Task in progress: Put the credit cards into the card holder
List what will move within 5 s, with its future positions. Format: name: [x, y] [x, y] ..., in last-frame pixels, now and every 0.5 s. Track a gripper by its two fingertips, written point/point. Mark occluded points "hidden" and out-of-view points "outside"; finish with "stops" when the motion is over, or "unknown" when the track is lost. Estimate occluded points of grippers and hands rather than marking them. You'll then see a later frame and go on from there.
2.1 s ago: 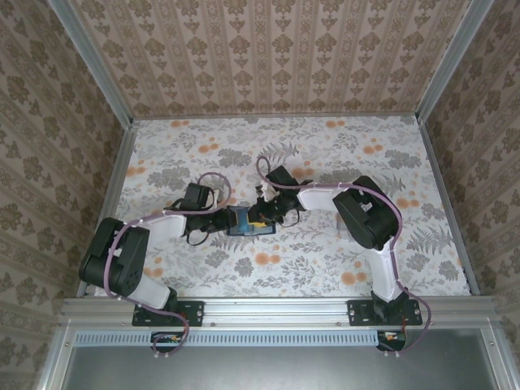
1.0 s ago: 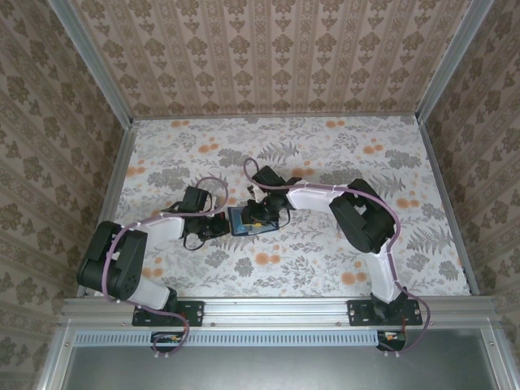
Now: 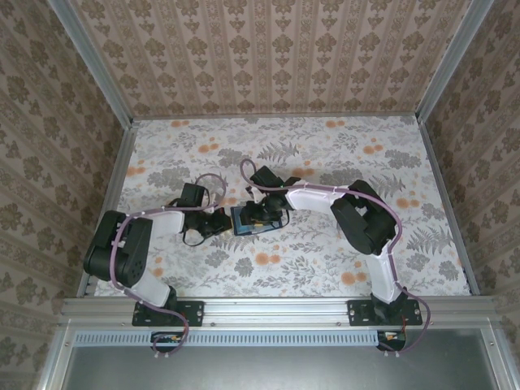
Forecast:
robot's left gripper: [234, 225]/[234, 225] [236, 224]/[236, 224] [236, 224]/[236, 224] [230, 221]/[233, 220] [229, 220]/[234, 218] [233, 221]/[238, 219] [234, 221]/[238, 219] [231, 220]/[236, 218] [217, 210]/[230, 206] [193, 212]/[215, 207] [185, 212]/[208, 205]
robot's right gripper: [243, 223]/[251, 222] [244, 223]/[254, 222] [257, 221]/[270, 219] [271, 219]/[280, 217] [270, 222]/[282, 218] [260, 222]/[271, 220] [235, 225]/[243, 223] [263, 199]/[275, 197] [351, 189]/[377, 192] [345, 211]/[369, 213] [353, 209]/[375, 209]

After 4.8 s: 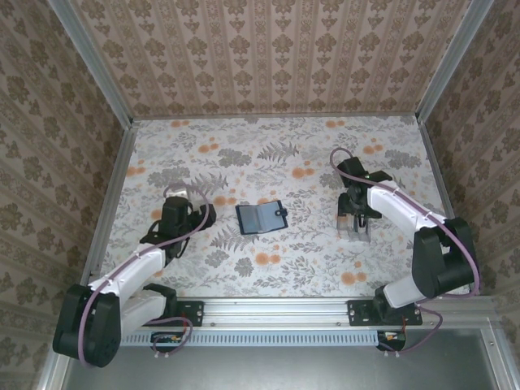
black credit card: [355, 220] [357, 218] [357, 215] [320, 212] [286, 211] [273, 217] stops
clear plastic card stand: [353, 221] [358, 222] [366, 223] stops
robot's left gripper: [187, 213]/[210, 206] [182, 213]/[207, 206] [181, 214]/[206, 206] [197, 211]/[217, 207] [224, 213]/[234, 213] [235, 213]/[241, 214] stops
robot's right gripper: [349, 210]/[372, 210] [361, 207]/[376, 207] [367, 207]/[368, 207] [334, 192]/[335, 192] [285, 198]/[286, 198] [274, 209]/[275, 209] stops

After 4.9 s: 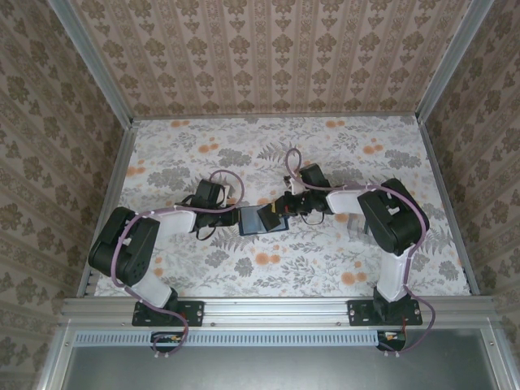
black credit card: [269, 217] [270, 217] [271, 218] [266, 217] [261, 216] [257, 219] [251, 220] [251, 222] [253, 224] stops
robot's right gripper: [273, 209]/[274, 209] [274, 209]/[275, 209] [276, 210]/[276, 210] [268, 211]/[269, 211] [266, 209]/[266, 209] [263, 212]/[264, 212] [257, 214]/[258, 214] [258, 215]/[264, 217] [272, 215]/[283, 217] [277, 226]/[287, 227] [275, 227]/[282, 227]

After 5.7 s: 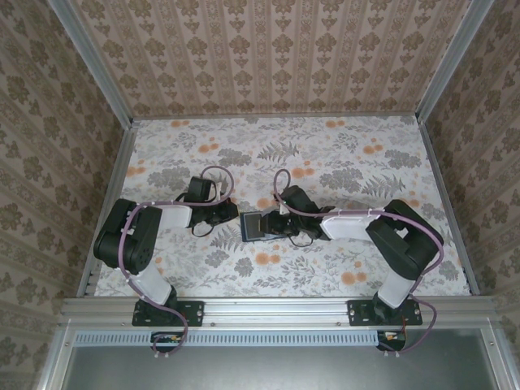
clear plastic card stand: [366, 223] [366, 223] [366, 223] [366, 223] [366, 223] [367, 223] [369, 224] [374, 225] stops
robot's left gripper: [239, 212]/[239, 212] [236, 211]/[237, 211] [225, 213]/[227, 212] [216, 213]/[219, 212] [214, 212]/[218, 211] [213, 213]/[217, 212] [211, 211]/[215, 210] [210, 212]/[214, 211] [210, 214]/[214, 213] [211, 218]/[215, 217] [216, 215]/[226, 214]
robot's right gripper: [260, 225]/[267, 226] [246, 230]/[254, 228] [332, 192]/[354, 193] [359, 215]/[383, 219] [364, 219]/[387, 224] [370, 216]/[386, 220] [359, 211]/[378, 216] [375, 216]/[389, 221] [380, 216]/[383, 217] [379, 215]/[379, 215] [341, 199]/[341, 199]

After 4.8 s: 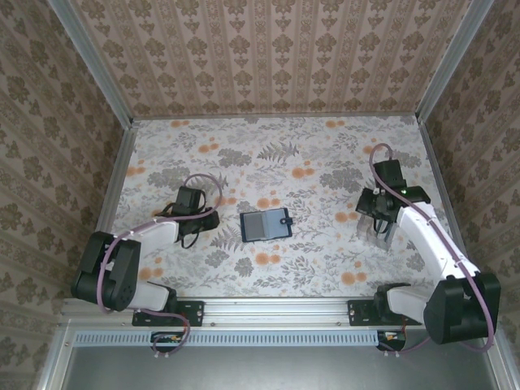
black credit card: [365, 211] [317, 207] [283, 215] [274, 223] [271, 222] [270, 223] [270, 224] [272, 226] [268, 224] [263, 222] [258, 223]
robot's left gripper: [213, 218]/[217, 217] [222, 215]/[233, 214] [228, 213]/[239, 213] [237, 216]/[245, 218] [239, 217]/[242, 218] stops
robot's right gripper: [368, 206]/[368, 207] [311, 202]/[312, 202] [287, 209]/[287, 210] [279, 217]/[279, 217] [276, 215]/[276, 215] [275, 216]/[275, 216] [275, 218]/[275, 218] [279, 222]/[279, 222] [273, 218]/[274, 218] [269, 216]/[269, 216] [264, 217]/[264, 217]

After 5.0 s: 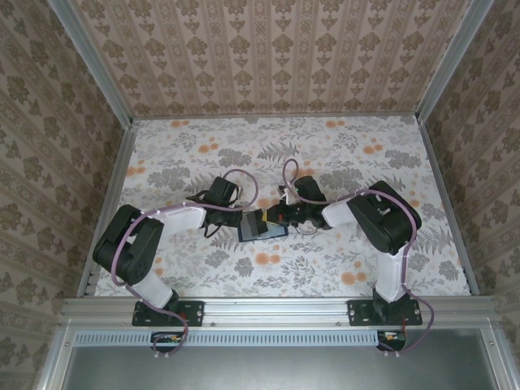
dark blue card holder: [262, 225] [261, 225] [259, 227] [260, 230] [258, 234] stops
black credit card: [258, 223] [253, 225] [247, 226] [248, 230] [247, 235] [243, 237] [245, 238] [243, 238] [242, 237] [244, 237] [246, 237]
robot's left gripper: [238, 215]/[240, 215] [237, 215]/[239, 215] [235, 213]/[236, 213] [230, 214]/[231, 214] [230, 214]/[232, 214] [227, 228]/[230, 227] [236, 242]/[238, 241] [228, 242]/[231, 241] stops
robot's right gripper: [264, 218]/[264, 218] [260, 222]/[260, 222] [251, 222]/[253, 223] [253, 225]/[258, 227] [249, 231]/[252, 231] [254, 235]/[260, 234] [250, 235]/[254, 235] [249, 237]/[255, 237] [248, 238]/[251, 238] [249, 236]/[256, 236] [265, 239]/[276, 239]

